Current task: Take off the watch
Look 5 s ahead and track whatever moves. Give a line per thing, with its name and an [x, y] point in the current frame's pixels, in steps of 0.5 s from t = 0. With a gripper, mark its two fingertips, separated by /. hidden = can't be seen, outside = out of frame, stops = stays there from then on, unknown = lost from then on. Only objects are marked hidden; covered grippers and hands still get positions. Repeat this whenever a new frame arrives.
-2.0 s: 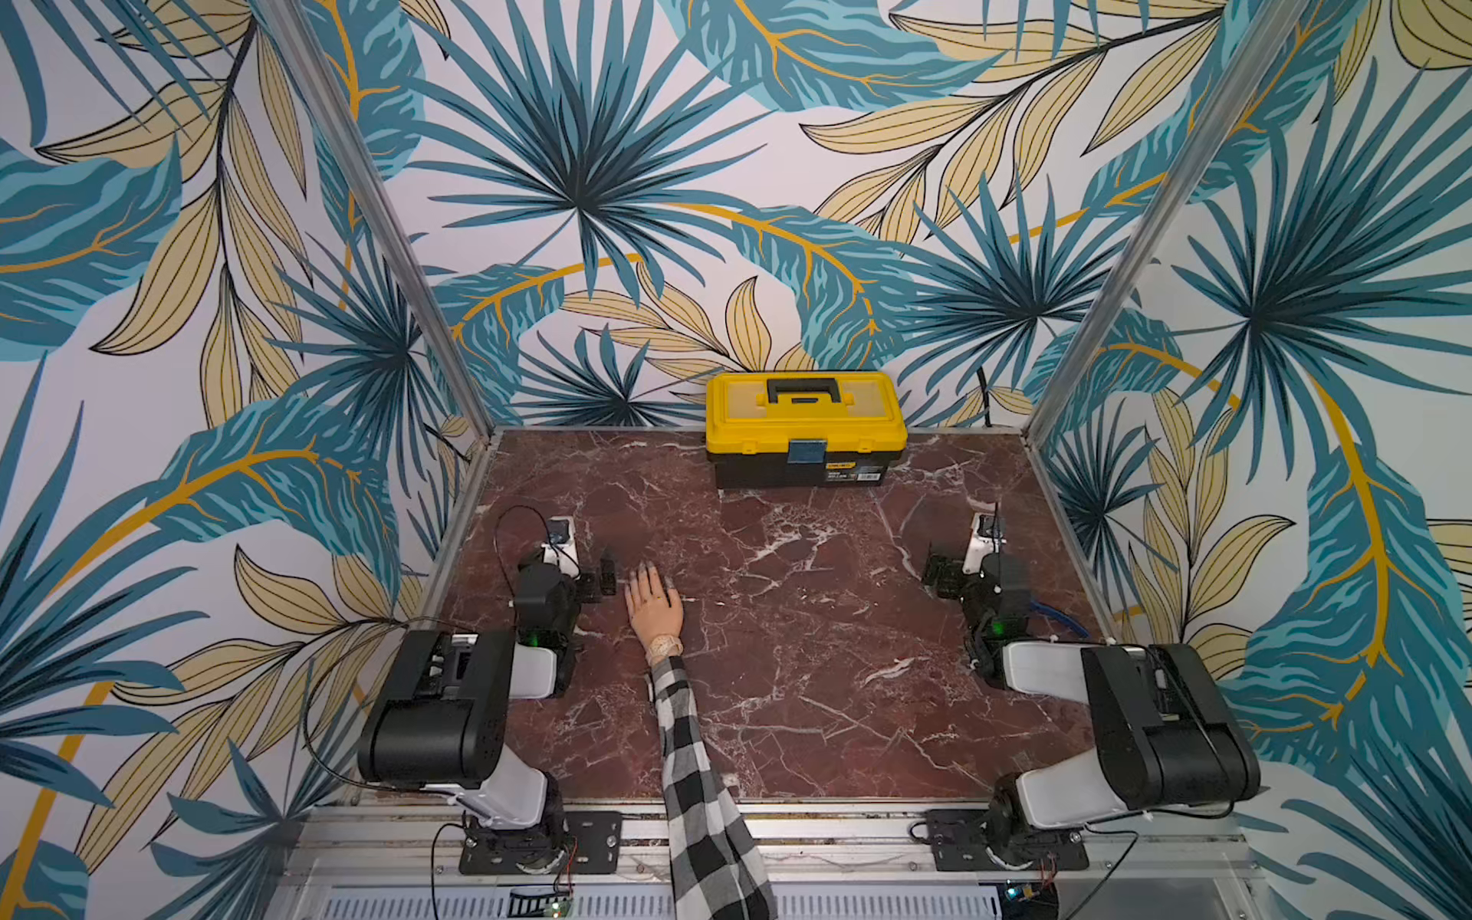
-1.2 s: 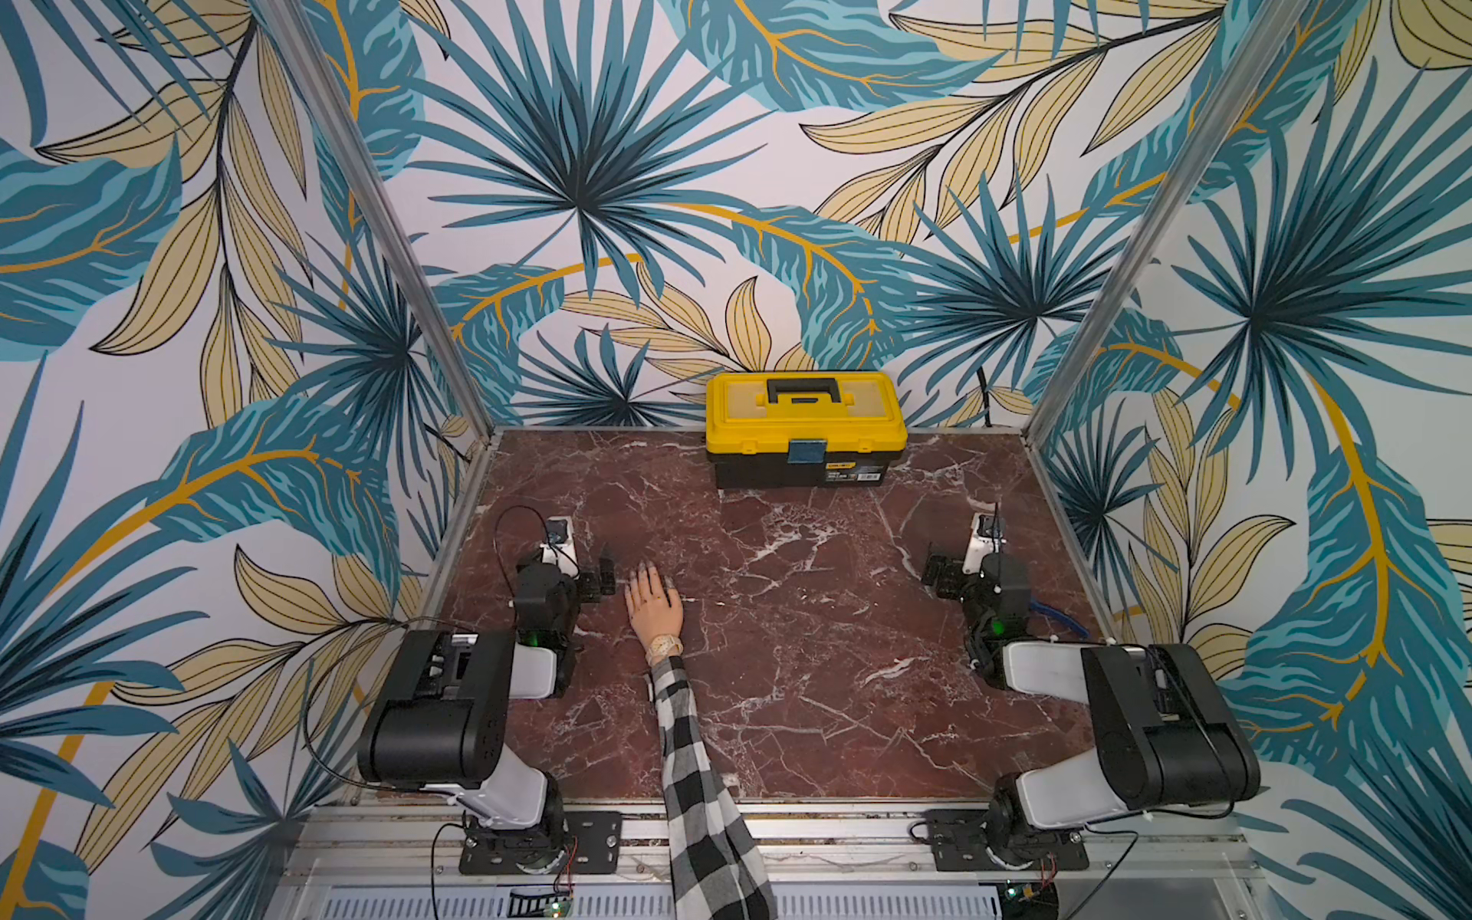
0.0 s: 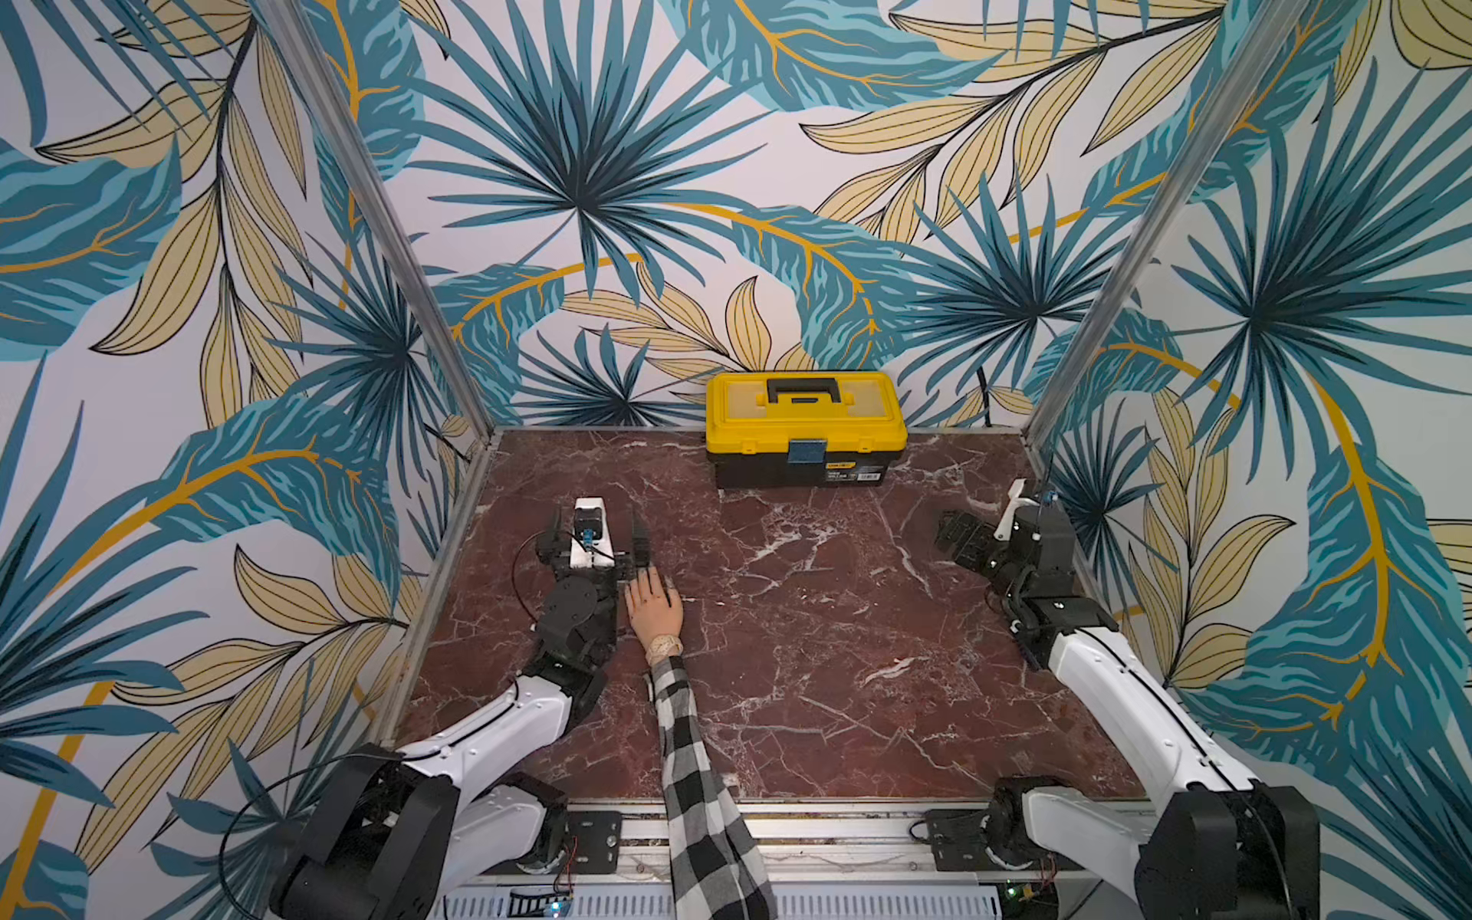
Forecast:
mannequin arm with plaid sleeve: [695, 766] [695, 766] [695, 766] [695, 766] [697, 766] [711, 763] [729, 759] [757, 752] [770, 747] [775, 750] [817, 750]
beige wristwatch: [665, 651] [665, 651] hidden hidden hidden hidden hidden hidden hidden hidden [839, 637]
robot's left gripper: [565, 507]/[632, 506] [634, 544]/[694, 539] [640, 655]/[696, 640] [641, 683]/[695, 663] [651, 682]/[698, 667] [669, 680]/[701, 672] [730, 659]/[759, 657] [760, 648]/[789, 647] [773, 645]/[801, 644] [751, 620]/[808, 616] [675, 591]/[730, 576]
robot's right gripper: [944, 515]/[994, 539] [899, 535]/[942, 557] [864, 563]/[908, 583] [839, 570]/[883, 589] [830, 570]/[873, 588] [824, 566]/[866, 584] [800, 564]/[831, 583] [785, 565]/[803, 582] [778, 573]/[786, 583] [802, 584]/[809, 589] [838, 595]/[850, 598]

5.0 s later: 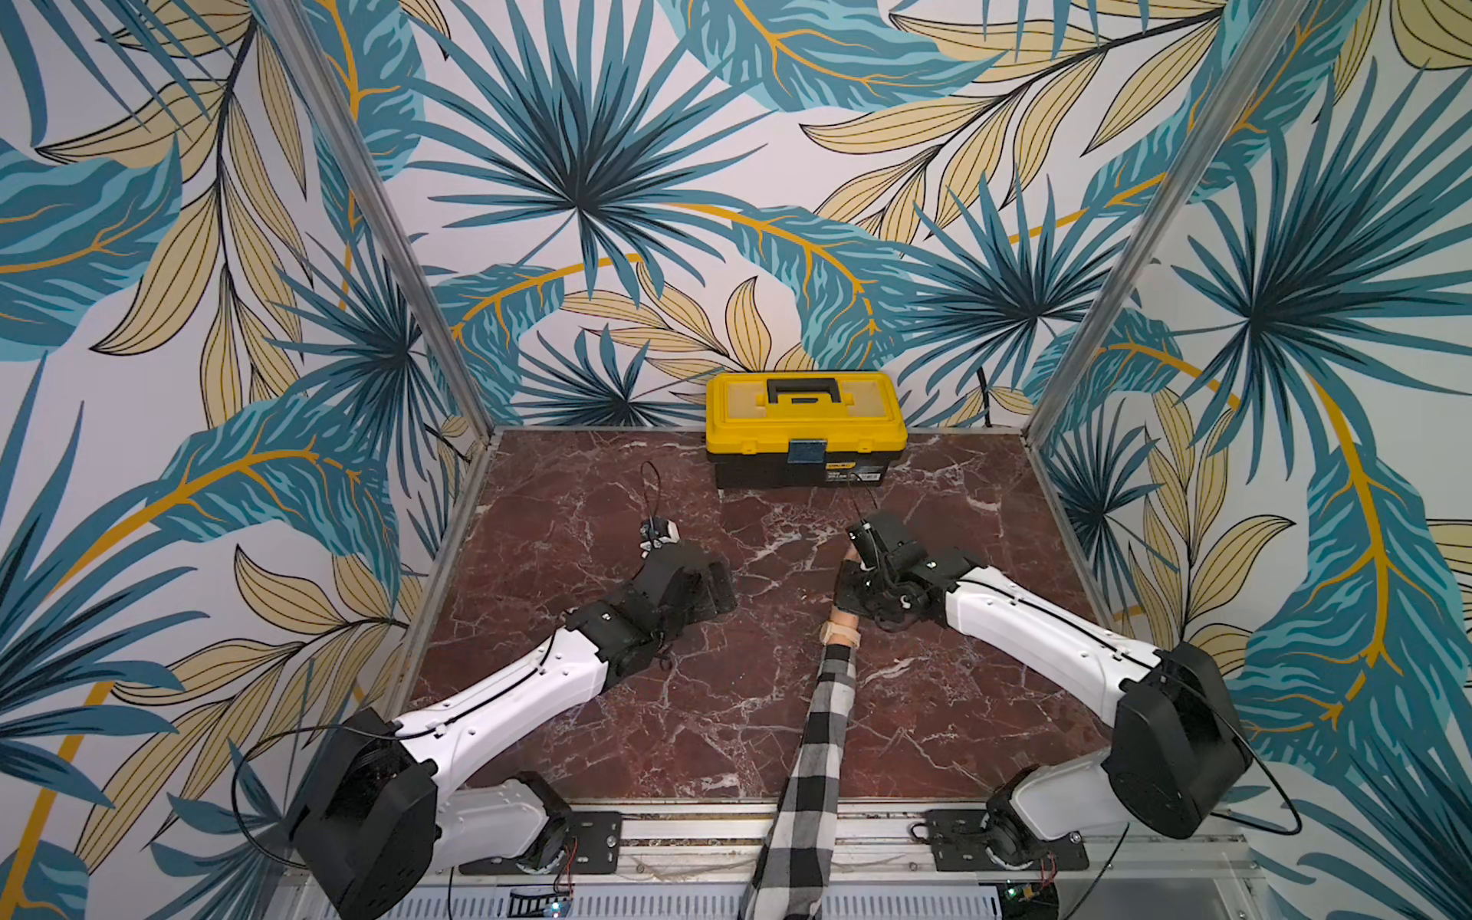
mannequin arm with plaid sleeve: [817, 750] [814, 754] [797, 754] stops
beige wristwatch: [839, 637] [821, 646] [794, 650] [791, 651] [794, 649] [794, 649] [794, 649] [791, 649] [789, 650] [785, 651] [775, 653]
robot's left gripper: [675, 591]/[730, 576] [657, 603]/[711, 588] [651, 609]/[705, 593] [654, 606]/[708, 592] [719, 611]/[771, 601] [732, 642]/[783, 631] [735, 641]/[784, 631] [725, 645]/[775, 633] [726, 644]/[775, 632] [726, 643]/[775, 631] [715, 655]/[765, 643]
robot's right gripper: [838, 595]/[850, 598] [814, 609]/[829, 608] [760, 622]/[795, 615] [758, 595]/[799, 595] [799, 612]/[834, 619] [800, 633]/[825, 643] [797, 631]/[816, 639] [797, 635]/[815, 644] [794, 643]/[812, 650] [795, 646]/[802, 648] [783, 645]/[786, 647]

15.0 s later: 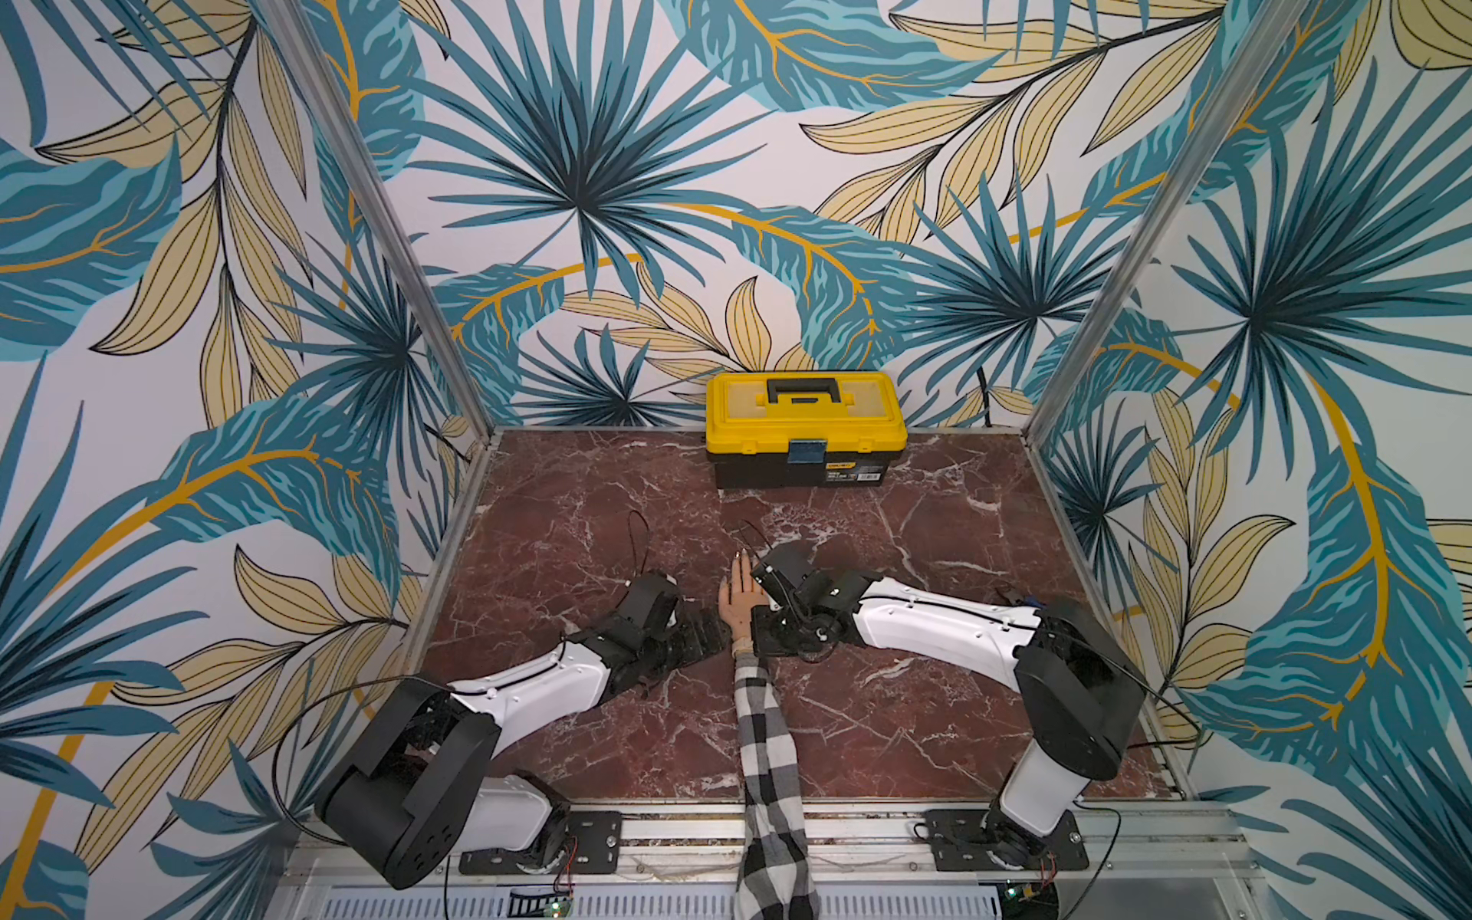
robot's right gripper: [757, 642]/[760, 642] [757, 636]/[760, 636] [757, 615]/[778, 622] [749, 629]/[775, 630] [753, 637]/[761, 636] [759, 632]/[762, 633] [761, 611]/[786, 617] [739, 623]/[775, 616] [747, 623]/[774, 613] [761, 629]/[776, 623] [767, 627]/[768, 626]

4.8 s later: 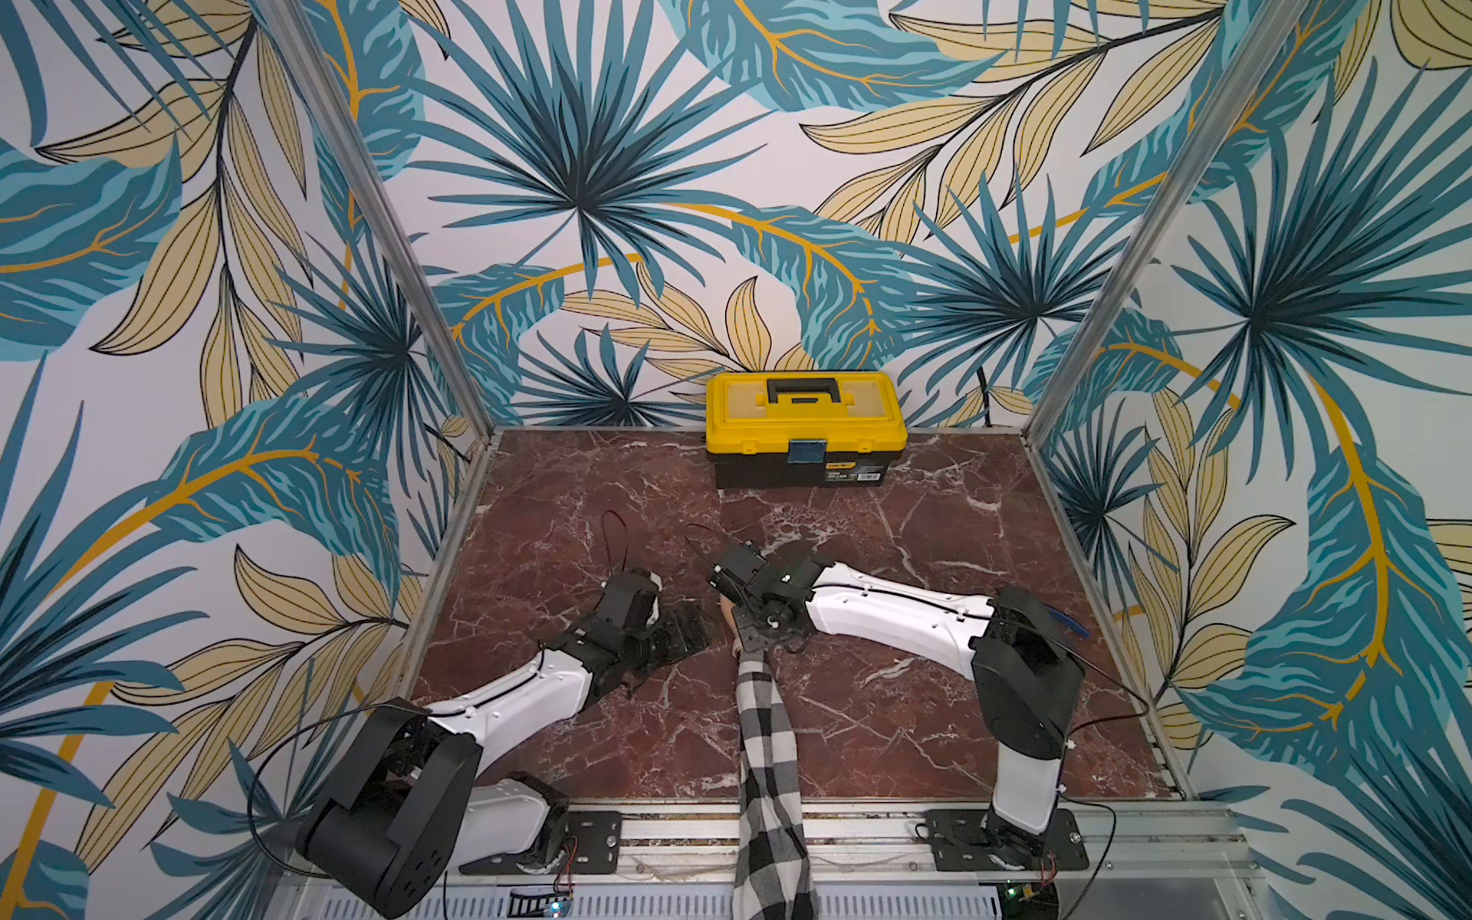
robot's left gripper: [675, 650]/[718, 627] [701, 647]/[747, 630] [702, 652]/[750, 637] stops

